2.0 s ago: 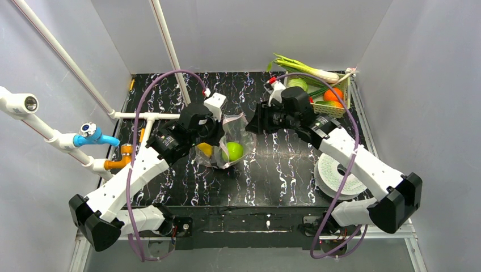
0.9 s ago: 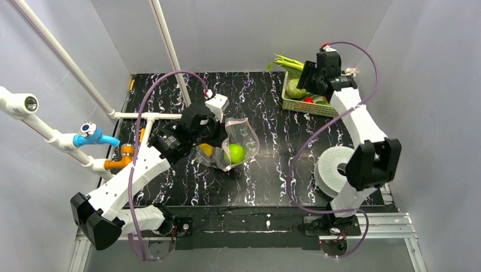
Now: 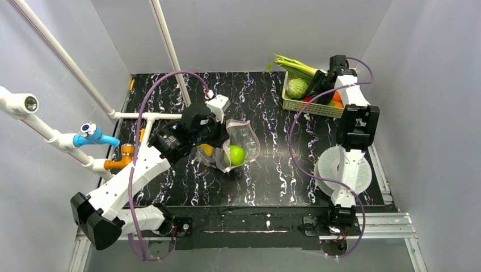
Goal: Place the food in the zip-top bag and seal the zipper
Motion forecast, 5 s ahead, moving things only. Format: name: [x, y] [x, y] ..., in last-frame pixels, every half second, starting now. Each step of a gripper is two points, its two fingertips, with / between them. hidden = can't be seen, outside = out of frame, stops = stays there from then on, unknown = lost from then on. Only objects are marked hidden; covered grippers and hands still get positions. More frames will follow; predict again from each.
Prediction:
red pepper: [310, 100] [310, 99] [309, 97] [311, 93] [304, 100] [280, 125] [269, 137] [259, 133] [243, 136] [242, 147] [241, 156]
robot's right gripper: [305, 94]/[317, 102] [302, 99]/[312, 106] [303, 98]/[311, 103] [310, 85]/[319, 90] [310, 85]/[319, 91] [274, 125]/[284, 125] [264, 129]/[275, 125] [255, 124]/[266, 119] [235, 131]/[246, 126] [230, 131]/[247, 124] [245, 135]/[258, 131]

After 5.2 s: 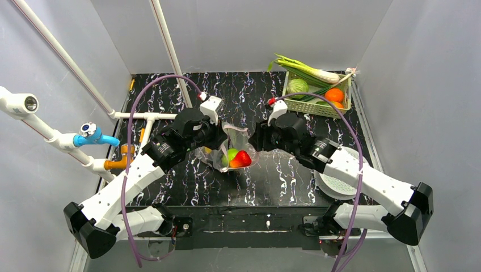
clear zip-top bag: [226, 149] [225, 141] [224, 136] [223, 139] [222, 140] [221, 144] [222, 145] stops
red pepper: [241, 159] [232, 156] [224, 155] [224, 159] stops
green apple: [232, 158] [229, 148] [226, 142] [227, 146] [228, 145] [228, 147] [229, 149] stops
robot's left gripper: [227, 135]/[227, 135] [226, 135]/[226, 135] [219, 125]/[219, 125] [211, 121]/[211, 121] [217, 121]/[217, 121] [219, 130]/[219, 130] [222, 130]/[222, 130] [224, 131]/[224, 131] [225, 131]/[225, 131] stops
robot's right gripper: [249, 139]/[259, 136] [246, 148]/[246, 148] [232, 126]/[232, 126] [239, 129]/[239, 129] [237, 133]/[238, 133] [240, 126]/[247, 126] [273, 95]/[289, 96] [311, 83]/[332, 87] [322, 94]/[341, 100] [323, 100]/[339, 110] [321, 103]/[337, 113]

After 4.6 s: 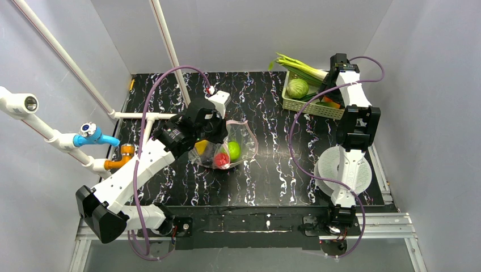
orange fruit: [332, 98] [331, 99] [329, 100] [326, 100] [325, 100] [326, 100] [327, 101] [328, 100] [324, 99] [312, 97] [284, 108]
green-orange mango: [328, 106] [326, 107] [322, 107] [317, 107] [316, 107] [317, 107] [318, 107] [319, 106] [319, 106] [319, 106] hidden
robot's right gripper: [322, 100]/[339, 109] [321, 103]/[337, 113] [320, 103]/[334, 113] [316, 97]/[328, 108] [317, 90]/[325, 97] [317, 99]/[335, 105] [318, 100]/[336, 105] [322, 96]/[337, 100] [322, 98]/[336, 102] [325, 88]/[341, 93] [295, 99]/[311, 102]

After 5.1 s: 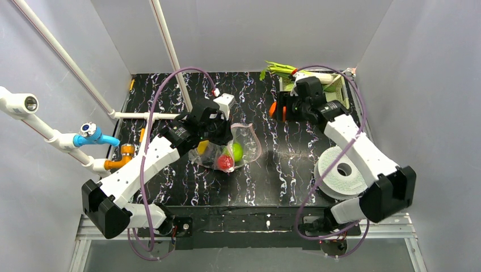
clear zip-top bag: [227, 149] [226, 148] [225, 149] [228, 153] [232, 159] [235, 161] stops
red pepper: [225, 163] [224, 162] [224, 162] [229, 166] [231, 169] stops
orange fruit: [279, 110] [263, 127] [252, 139] [256, 149] [258, 150] [260, 152] [259, 153] [256, 160] [253, 165] stops
robot's left gripper: [233, 136]/[233, 136] [232, 137]/[232, 137] [232, 135]/[232, 135] [245, 144]/[245, 144] [253, 153]/[253, 153] [256, 155]/[256, 155] [254, 155]/[254, 155] stops
robot's right gripper: [274, 116]/[290, 115] [258, 138]/[270, 133] [247, 148]/[259, 142] [253, 157]/[266, 152] [253, 156]/[266, 153] [252, 158]/[265, 156] [253, 159]/[267, 158] [253, 157]/[269, 156] [258, 159]/[274, 158] [261, 161]/[277, 161] [260, 163]/[269, 163]

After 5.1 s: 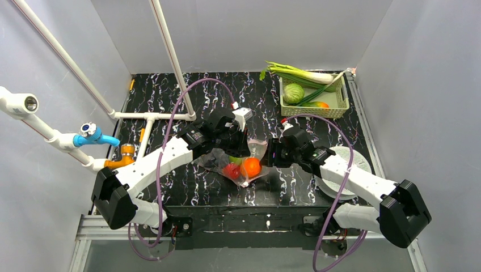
clear zip-top bag: [235, 161] [234, 159] [232, 136] [224, 140] [234, 129] [228, 148] [229, 140] stops
red pepper: [232, 171] [229, 170] [237, 155] [227, 157] [243, 148] [235, 166] [232, 154] [235, 151] stops
orange fruit: [251, 167] [248, 165] [236, 146] [229, 147] [231, 136] [221, 154] [221, 142] [225, 138] [226, 140] stops
green apple: [236, 157] [234, 156] [240, 132] [230, 135] [236, 118] [228, 141] [229, 130] [232, 131] stops
yellow pear: hidden hidden [227, 136] [206, 148] hidden [216, 170] [212, 154] stops
robot's left gripper: [251, 154]/[251, 154] [247, 152]/[247, 152] [215, 117]/[215, 117] [223, 126]/[223, 126] [214, 116]/[214, 116] [223, 127]/[223, 127] [222, 125]/[222, 125] [222, 127]/[222, 127] [227, 129]/[227, 129] stops
robot's right gripper: [260, 163]/[270, 163] [261, 158]/[262, 158] [244, 120]/[244, 120] [242, 131]/[242, 131] [240, 109]/[240, 109] [239, 128]/[244, 127] [250, 111]/[268, 107] [285, 84]/[304, 91] [296, 77]/[311, 87] [293, 85]/[304, 96] [290, 88]/[297, 96]

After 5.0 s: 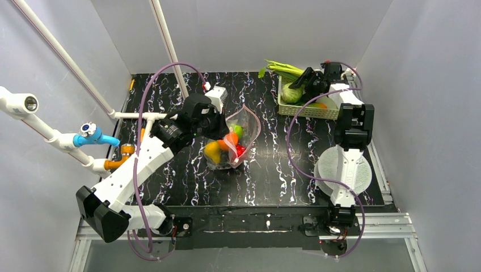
clear zip-top bag: [232, 139] [234, 140] [234, 140] [234, 140] [234, 141] [232, 141] [232, 143] [232, 145] [233, 147] [240, 147] [250, 148]
red pepper: [239, 151] [240, 152] [241, 153] [241, 153] [241, 153] [240, 155] [240, 157] hidden hidden hidden [268, 158]
orange fruit: [228, 141] [231, 140] [232, 140] [232, 140] [232, 140] [233, 142] [234, 143] [235, 143] [236, 143] [239, 147] [244, 154]
green cabbage: [292, 92] [292, 91] [301, 95] [280, 120] [262, 136] [248, 132] [251, 136] [250, 142] [248, 149] [249, 151] [251, 147]
green apple: [235, 132] [237, 133] [237, 133] [237, 133] [237, 134] [238, 133] [240, 134] [240, 135] [240, 136] [242, 138] [246, 143]
yellow pear: [213, 152] [213, 152] [213, 152] [213, 152] [213, 152] [213, 152] [213, 152] [212, 151] [212, 151] [226, 157] [252, 169]
robot's left gripper: [229, 130]/[229, 130] [231, 132]/[231, 132] [231, 133]/[231, 133] [231, 133]/[231, 133] [232, 132]/[232, 132] [233, 133]/[233, 133] [235, 132]/[235, 132] [235, 133]/[235, 133] [235, 133]/[235, 133] [235, 133]/[235, 133] [240, 130]/[240, 130]
robot's right gripper: [290, 86]/[299, 97] [293, 87]/[298, 92] [302, 91]/[308, 97] [281, 118]/[287, 120] [259, 134]/[265, 135] [248, 129]/[256, 133] [249, 133]/[261, 135] [240, 132]/[260, 134] [250, 135]/[269, 135] [262, 147]/[273, 147] [258, 125]/[258, 125]

